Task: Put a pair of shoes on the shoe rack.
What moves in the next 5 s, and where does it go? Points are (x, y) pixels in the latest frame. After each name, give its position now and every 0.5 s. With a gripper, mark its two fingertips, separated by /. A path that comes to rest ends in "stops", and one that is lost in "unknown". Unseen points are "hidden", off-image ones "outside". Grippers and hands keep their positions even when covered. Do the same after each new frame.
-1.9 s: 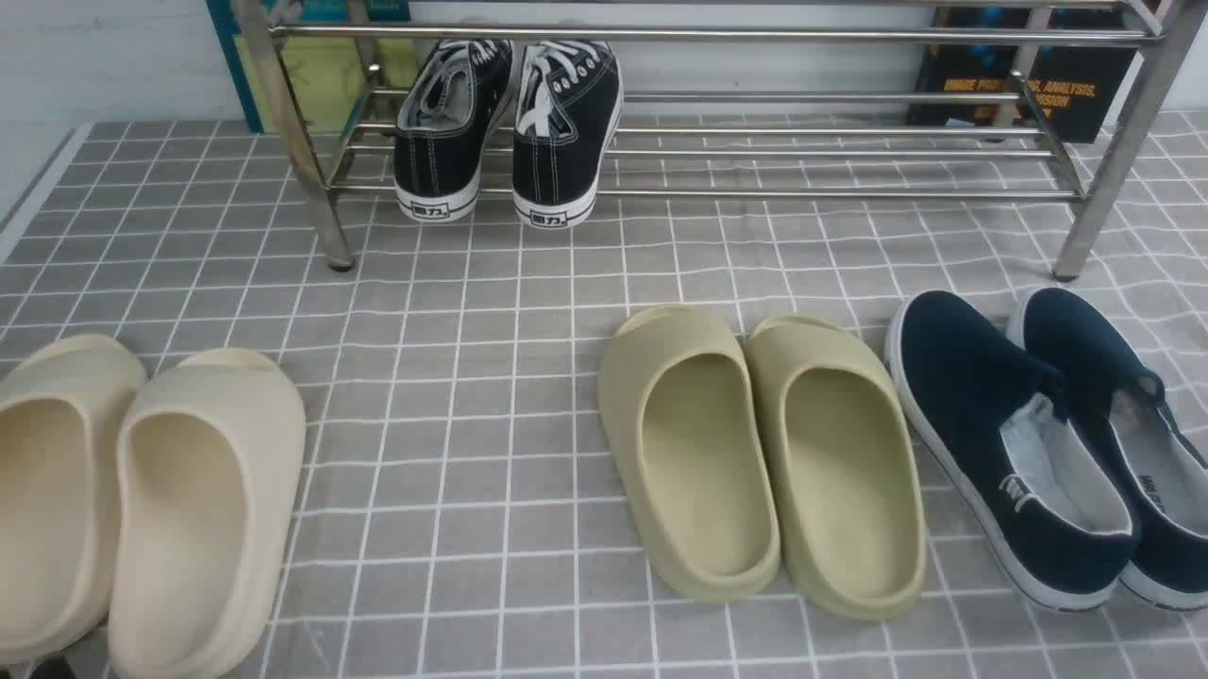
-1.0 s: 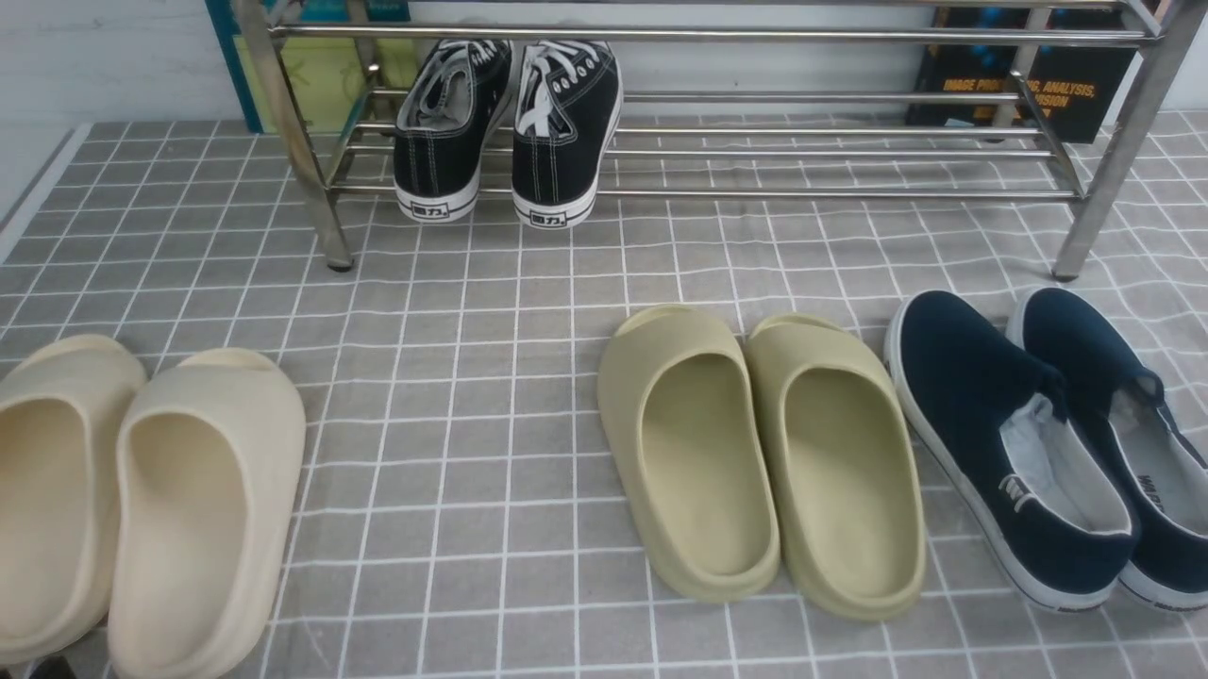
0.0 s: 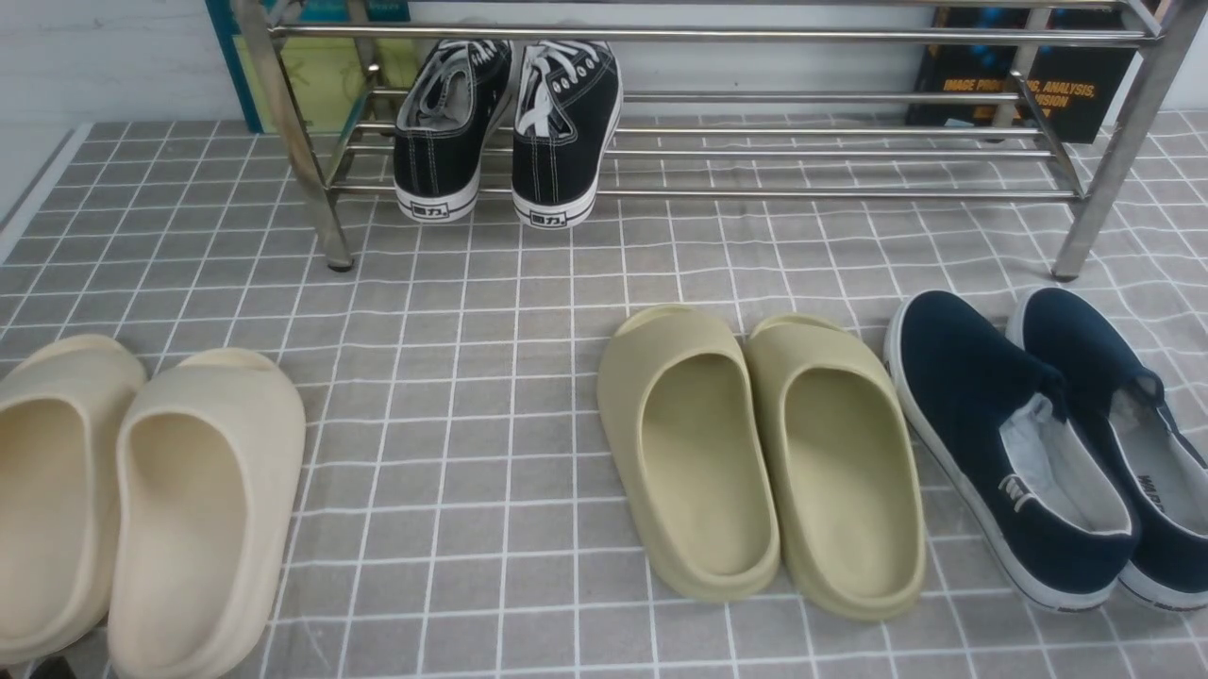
navy slip-on shoe: (1008, 449) (1008, 449) (1008, 449) (1008, 449) (1008, 449) (1008, 449) (1018, 438) (1037, 330) (948, 246) (869, 190) (850, 160)
robot's right gripper: outside outside outside outside outside (1100, 550)/(1182, 518) (1011, 560)/(1057, 540) (1051, 417)/(1057, 414) (949, 334)/(954, 331) (861, 258)/(866, 255) (839, 228)/(844, 225)

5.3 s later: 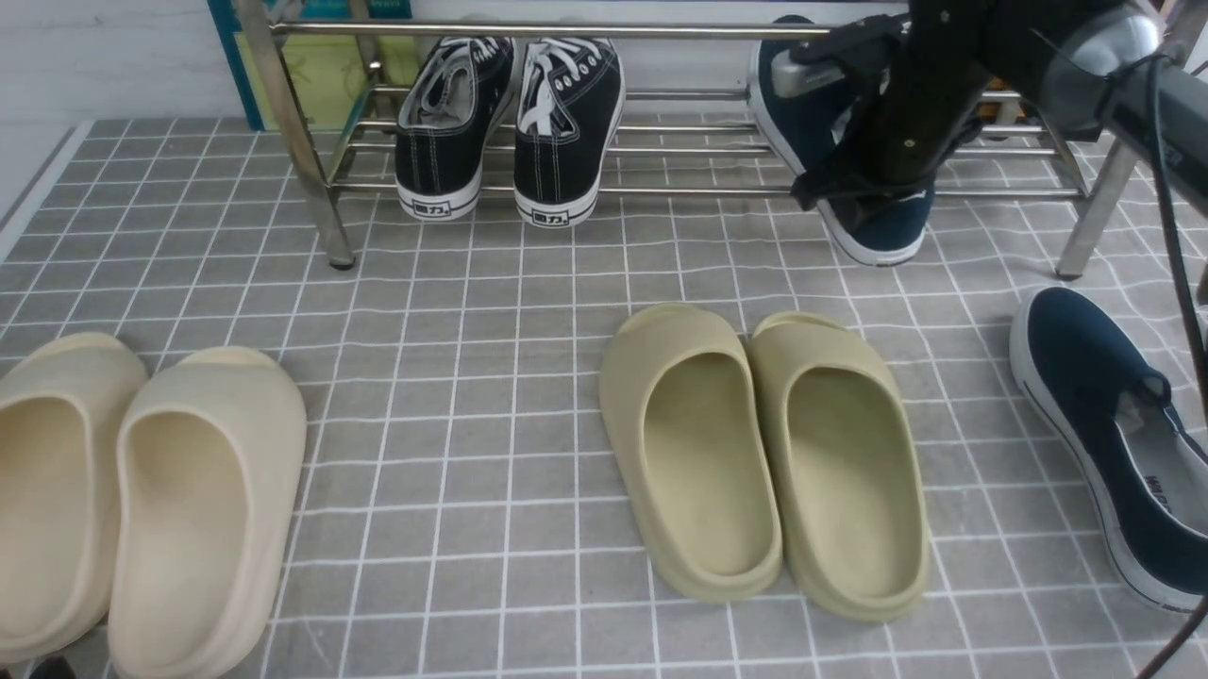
navy slip-on shoe: (840, 143) (842, 145) (842, 145) (841, 143) (816, 122) (804, 120) stops
navy slip-on shoe: (1125, 445) (1125, 445) (1125, 445) (1125, 445) (1125, 445) (1125, 445) (1125, 445) (1125, 445) (1125, 449) (1105, 340) (1029, 204)
robot's right gripper: (845, 220)/(861, 213) (831, 169)/(876, 154) (915, 134)/(926, 129) (912, 246)/(913, 246) (862, 200)/(862, 200) (816, 205)/(854, 194) (931, 228)/(1006, 201) (1104, 520)/(1180, 507) (1112, 552)/(1129, 549) (1114, 428)/(1121, 428) (1007, 282)/(1012, 281)

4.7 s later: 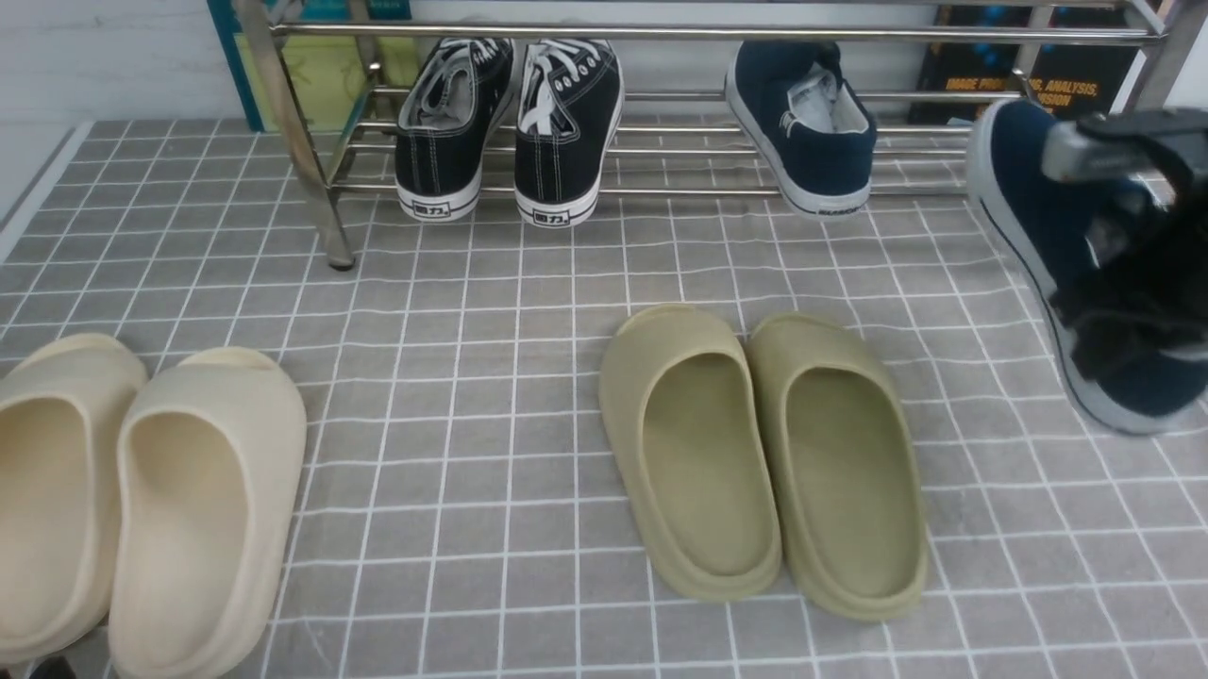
navy slip-on shoe: (1091, 264) (987, 164) (960, 155) (949, 151) (949, 151) (947, 146) (933, 132) stops
robot's right gripper: (1080, 365)/(1086, 364) (965, 242)/(970, 241) (923, 217)/(929, 216) (917, 166)/(947, 160) (998, 134)/(1033, 127) (1005, 298)/(1007, 297) (972, 217)/(974, 217) (1096, 64)/(1099, 64) outside outside outside

